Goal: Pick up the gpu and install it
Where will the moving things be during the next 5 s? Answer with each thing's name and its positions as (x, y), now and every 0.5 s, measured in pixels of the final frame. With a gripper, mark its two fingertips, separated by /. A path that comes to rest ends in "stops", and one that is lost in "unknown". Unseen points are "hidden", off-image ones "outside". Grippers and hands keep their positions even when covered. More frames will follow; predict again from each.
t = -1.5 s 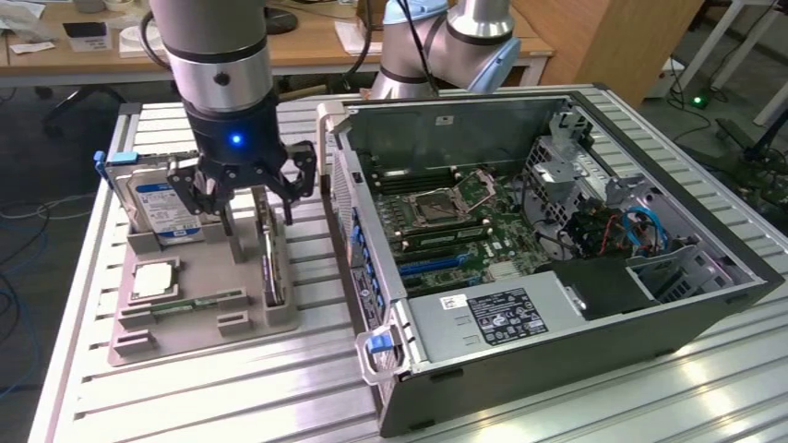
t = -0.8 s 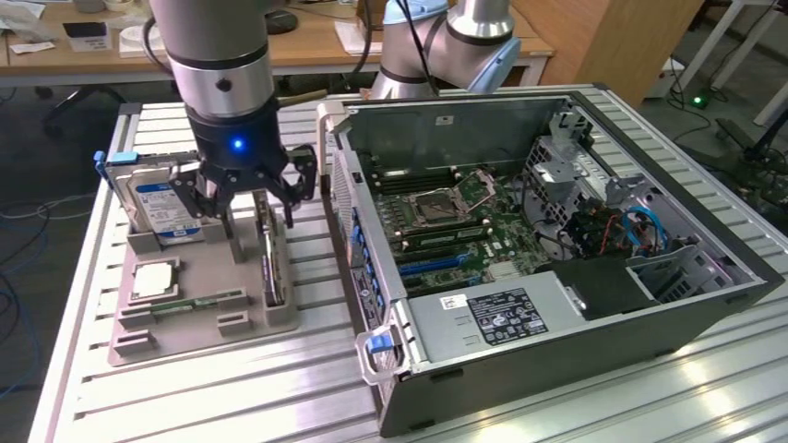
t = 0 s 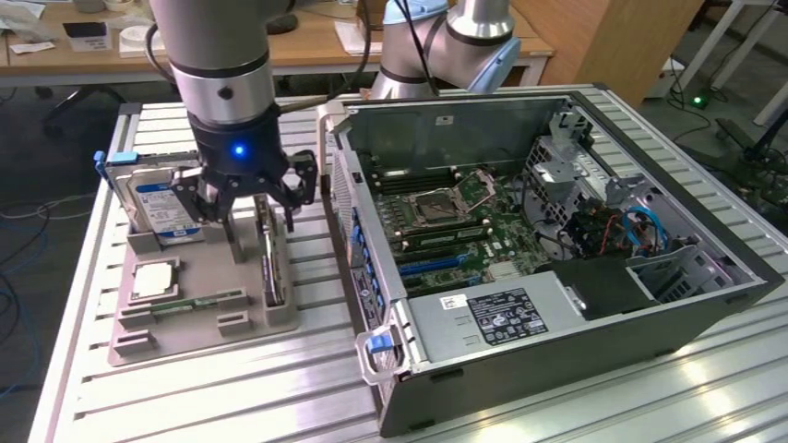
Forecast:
gripper: (287, 229)/(234, 238) (288, 231)/(235, 240) (288, 234)/(235, 243) (288, 236)/(236, 245) (289, 238)/(237, 247) (288, 242)/(237, 250) (291, 247)/(240, 256) stops

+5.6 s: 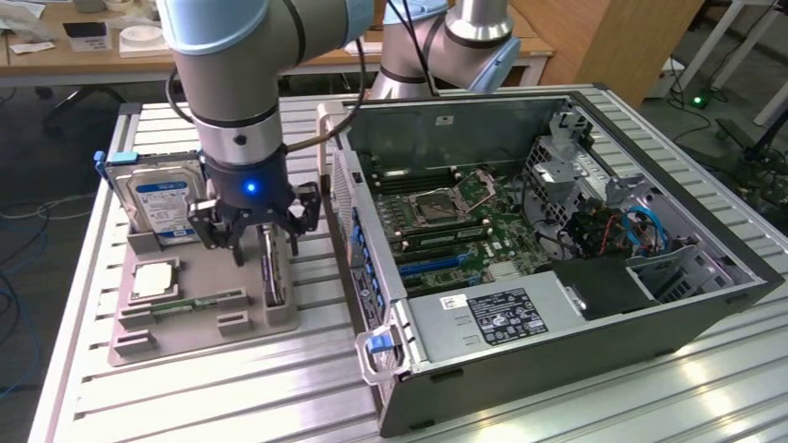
gripper: (292, 252)/(243, 261) (292, 255)/(244, 265) (293, 258)/(244, 267) (293, 261)/(245, 270) (294, 263)/(246, 272) (291, 264)/(249, 272) (288, 266)/(252, 273) (284, 267)/(257, 272) (280, 268)/(261, 272) stops

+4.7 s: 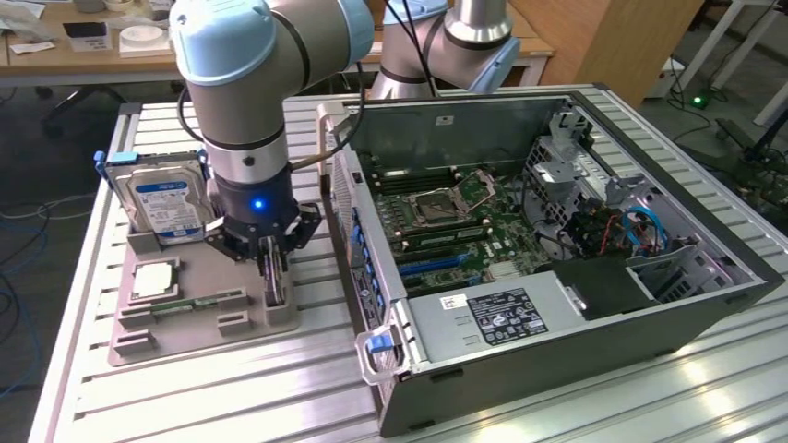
slim graphics card: (271, 258) (271, 258) (271, 258) (271, 258) (271, 258) (271, 257) (270, 255) (268, 247) (267, 240) (266, 233) (263, 224)
gripper: (283, 268)/(264, 272) (282, 268)/(264, 271) (281, 268)/(266, 271) (281, 268)/(266, 271) (281, 268)/(266, 271) (281, 268)/(266, 271) (280, 263)/(265, 266) (278, 255)/(264, 257) (277, 247)/(262, 250) (276, 239)/(260, 242) (275, 231)/(259, 233)

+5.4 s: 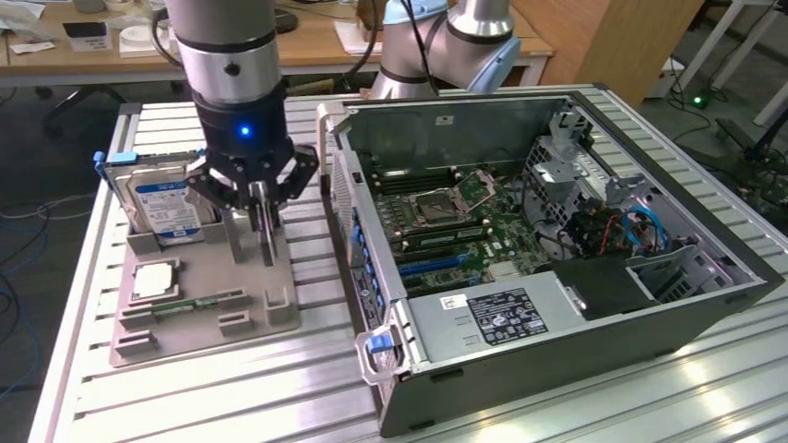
slim graphics card: (262, 218) (261, 209) (259, 200) (258, 191) (257, 182) (255, 172) (253, 161) (251, 150) (249, 139) (247, 127) (245, 113)
gripper: (274, 224)/(257, 227) (272, 215)/(256, 218) (271, 205)/(254, 208) (269, 195)/(252, 198) (268, 186)/(250, 188) (267, 177)/(248, 180) (265, 167)/(246, 169) (264, 158)/(244, 161) (262, 149)/(243, 151) (261, 139)/(241, 141) (259, 128)/(239, 130)

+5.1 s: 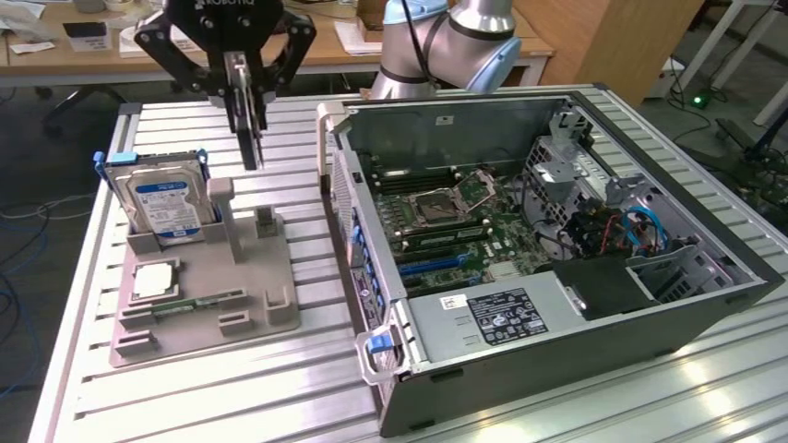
slim graphics card: (245, 111) (243, 98) (243, 96) (243, 95) (246, 95) (253, 94) (262, 94) (271, 93) (280, 92) (288, 92) (296, 92)
gripper: (259, 126)/(238, 128) (257, 114)/(236, 116) (257, 112)/(235, 114) (256, 112)/(235, 114) (259, 112)/(238, 114) (266, 112)/(245, 113) (273, 111)/(253, 113) (282, 110)/(261, 112) (290, 110)/(270, 112) (296, 109)/(276, 111) (303, 109)/(283, 111)

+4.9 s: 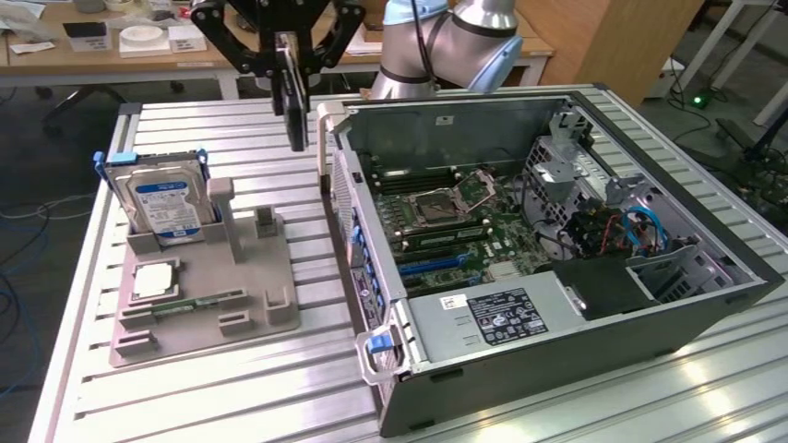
slim graphics card: (294, 92) (301, 92) (307, 92) (314, 91) (320, 91) (327, 91) (333, 91) (341, 91) (349, 91) (356, 91) (364, 91)
gripper: (302, 109)/(281, 111) (306, 109)/(286, 111) (312, 108)/(292, 110) (319, 108)/(300, 110) (325, 108)/(305, 109) (330, 107)/(311, 109) (336, 107)/(317, 108) (342, 106)/(323, 108) (349, 106)/(331, 108) (356, 106)/(337, 107) (364, 105)/(346, 107)

